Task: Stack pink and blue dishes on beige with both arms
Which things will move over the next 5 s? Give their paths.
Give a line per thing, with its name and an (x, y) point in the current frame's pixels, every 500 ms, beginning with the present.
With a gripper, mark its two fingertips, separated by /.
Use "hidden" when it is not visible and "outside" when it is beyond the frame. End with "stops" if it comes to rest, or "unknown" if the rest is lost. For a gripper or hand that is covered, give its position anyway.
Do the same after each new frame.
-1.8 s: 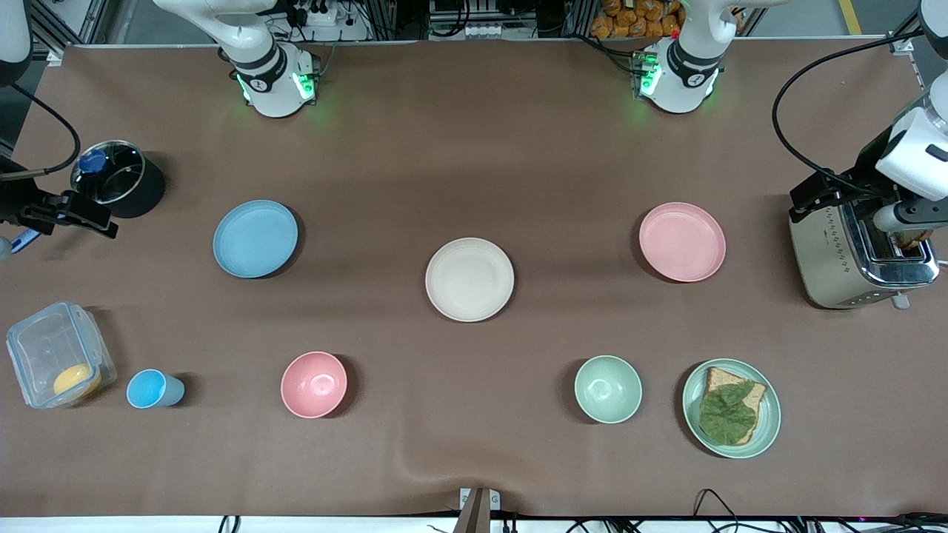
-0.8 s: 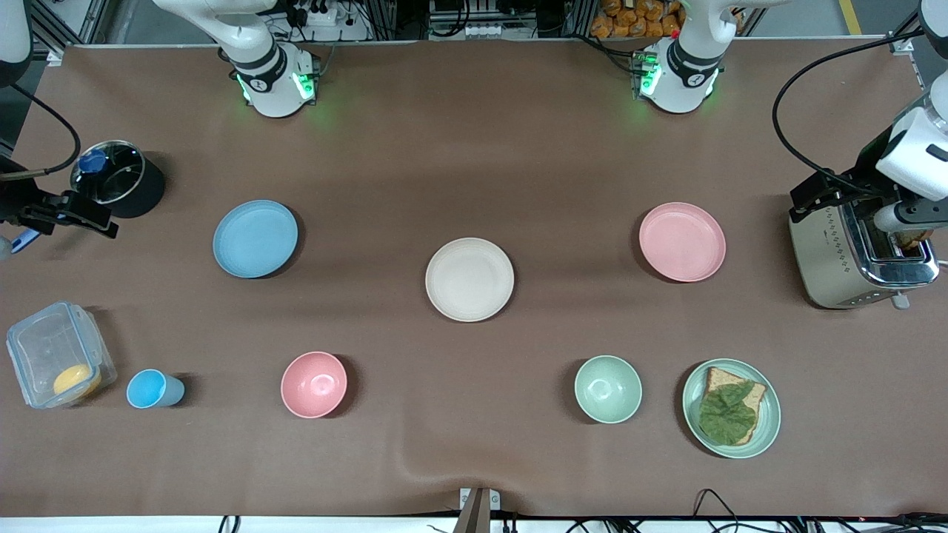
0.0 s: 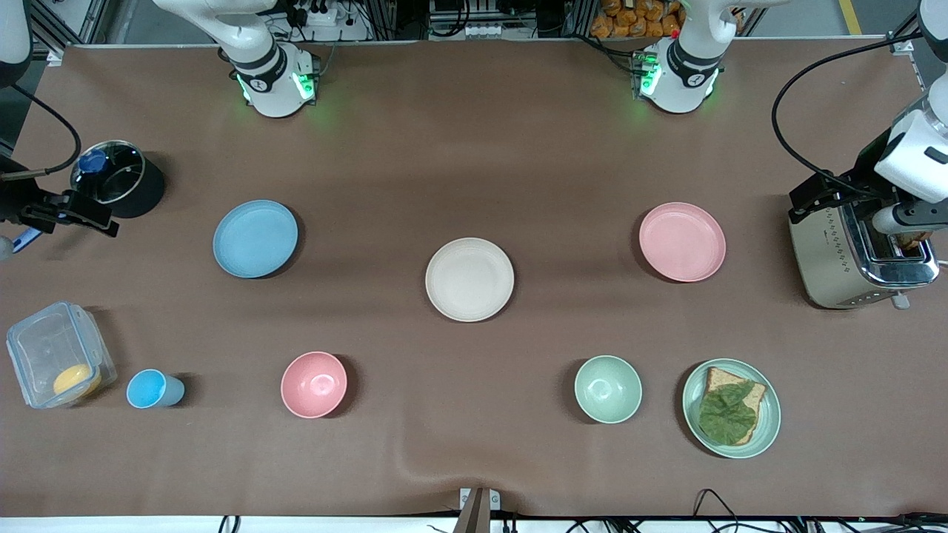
pink plate: (681, 241) (681, 241) (681, 241) (681, 241) (681, 241) (681, 241) (681, 241) (681, 241) (681, 244) (662, 261) (611, 271)
robot's left gripper: (794, 219)/(853, 216) (794, 219)/(853, 216) (792, 217)/(851, 213) (770, 229)/(823, 225) (746, 258)/(792, 254) (725, 263)/(762, 261) (709, 257)/(742, 260) (710, 253)/(732, 260) (713, 255)/(718, 257) (704, 269)/(706, 270) (625, 289)/(628, 290)
robot's right gripper: (55, 228)/(113, 231) (57, 227)/(114, 230) (57, 227)/(114, 230) (38, 232)/(89, 233) (110, 265)/(148, 262) (158, 264)/(191, 255) (189, 264)/(217, 253) (203, 271)/(231, 254) (205, 272)/(231, 252) (211, 268)/(224, 256) (221, 257)/(222, 257)

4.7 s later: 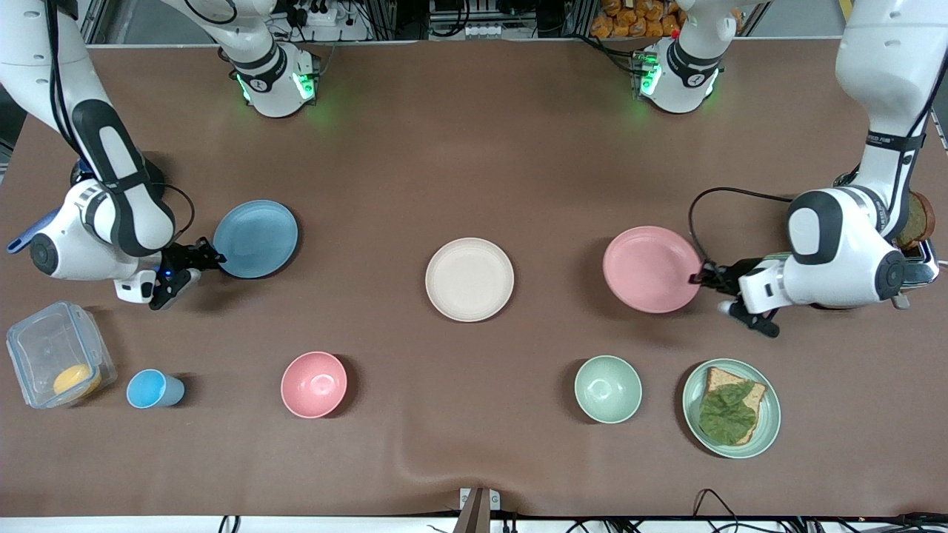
pink plate: (652, 269) (590, 272) (528, 274) (470, 277) stops
blue plate: (255, 238) (252, 237) (249, 236) (247, 236) (268, 241) (325, 250) (394, 258) (448, 270) (463, 278) stops
robot's left gripper: (690, 280)/(691, 281) (584, 287)/(586, 288) (535, 281)/(538, 282) (508, 277)/(510, 277) (504, 285)/(519, 289) (559, 309)/(603, 322) (706, 333)/(760, 334) (785, 268)/(849, 266) (761, 233)/(824, 234) (785, 235)/(845, 234) (786, 227)/(846, 225)
robot's right gripper: (216, 264)/(223, 257) (220, 256)/(221, 255) (211, 257)/(212, 256) (212, 255)/(213, 255) (228, 258)/(229, 257) (289, 259)/(290, 259) (356, 259)/(357, 259) (411, 267)/(412, 267) (420, 274)/(428, 275) (390, 280)/(422, 285) (281, 291)/(318, 299)

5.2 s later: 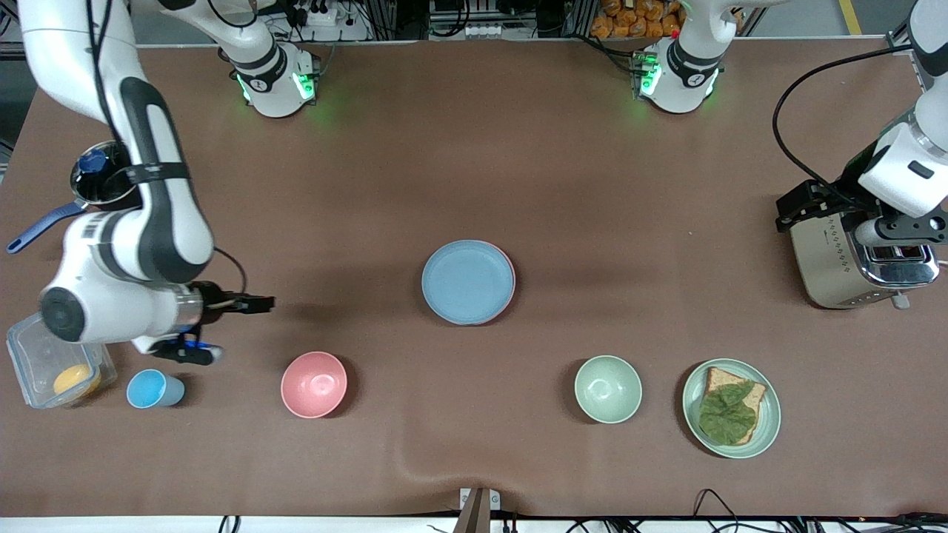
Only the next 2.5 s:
robot's right gripper: (236, 296)/(274, 301) (155, 289)/(197, 291) (89, 203)/(140, 204) (69, 190)/(124, 190) (67, 197)/(123, 198) (67, 201)/(122, 202)

